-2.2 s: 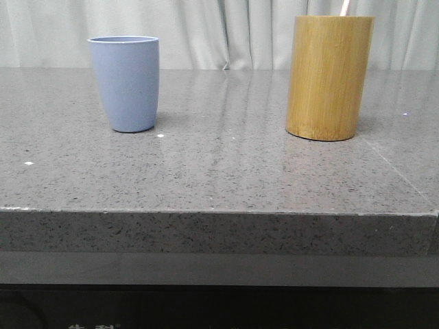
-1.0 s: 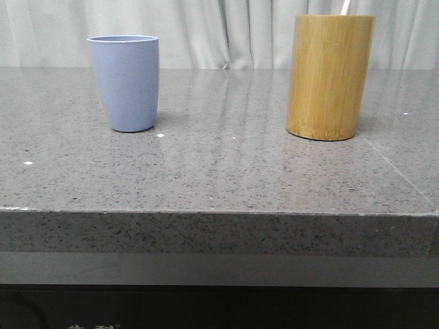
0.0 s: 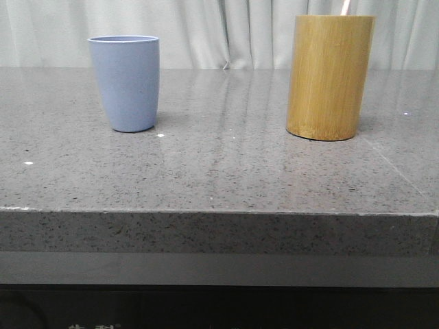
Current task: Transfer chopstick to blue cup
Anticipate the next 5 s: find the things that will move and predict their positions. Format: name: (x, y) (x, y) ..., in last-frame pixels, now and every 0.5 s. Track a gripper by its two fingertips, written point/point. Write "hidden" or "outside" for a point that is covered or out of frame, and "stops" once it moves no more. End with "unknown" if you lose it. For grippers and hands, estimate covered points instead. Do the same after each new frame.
blue cup: (126, 83) (126, 83) (126, 83) (126, 83) (125, 83) (124, 82) (160, 78) (196, 74) (224, 72) (225, 76) (225, 80)
black gripper: outside outside outside outside (67, 44)/(112, 45) (91, 61)/(103, 58) (128, 57)/(140, 55) (165, 54)/(177, 51) (194, 51)/(206, 48) outside outside

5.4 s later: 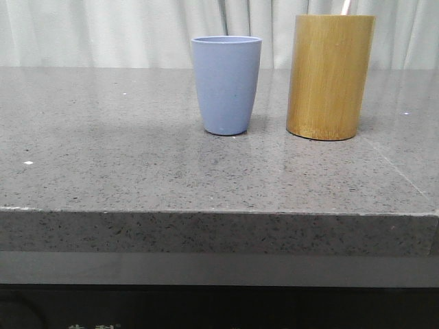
pink chopstick: (339, 33) (339, 33) (339, 33) (339, 32) (340, 31) hidden hidden hidden (221, 20) (215, 28) (202, 32)

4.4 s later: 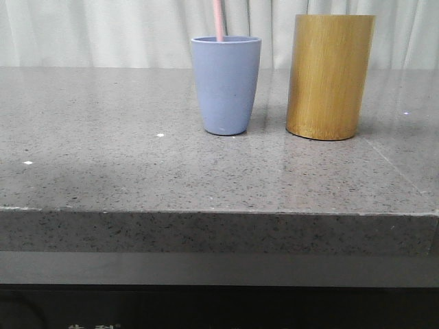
pink chopstick: (219, 27) (203, 31) stops

